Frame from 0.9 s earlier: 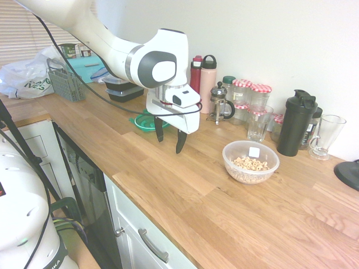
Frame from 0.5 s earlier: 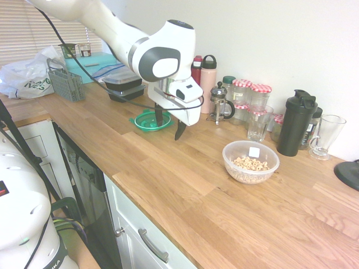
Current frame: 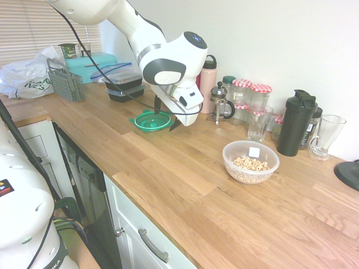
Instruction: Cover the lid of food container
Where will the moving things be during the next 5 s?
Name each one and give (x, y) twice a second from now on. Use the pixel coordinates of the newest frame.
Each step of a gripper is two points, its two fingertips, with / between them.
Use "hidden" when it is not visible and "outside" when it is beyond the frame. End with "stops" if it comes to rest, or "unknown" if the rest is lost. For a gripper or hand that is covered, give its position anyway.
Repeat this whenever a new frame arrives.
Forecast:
green lid with white handle: (152, 120) (152, 120) (152, 120) (152, 120) (152, 120) (151, 119) (154, 119) (159, 110) (206, 96) (258, 98) (282, 113)
gripper: (171, 129)/(159, 114) (169, 131)/(159, 115) (162, 132)/(153, 116) (165, 129)/(158, 113) (165, 129)/(160, 117) (165, 129)/(162, 124) (165, 125)/(165, 125) (174, 109)/(174, 108) (222, 72)/(222, 72) (275, 77)/(275, 77) (292, 90)/(292, 90)

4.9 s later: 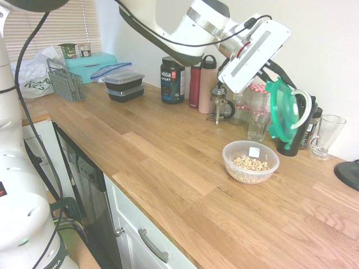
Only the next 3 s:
green lid with white handle: (284, 112) (273, 123) (268, 130) (263, 136) (259, 142) (252, 147) (245, 152)
gripper: (291, 89)/(291, 89) (275, 97)/(275, 97) (270, 115)/(270, 115) (263, 116)/(262, 116) (260, 119)/(260, 119) (251, 119)/(249, 123) (234, 115)/(224, 123)

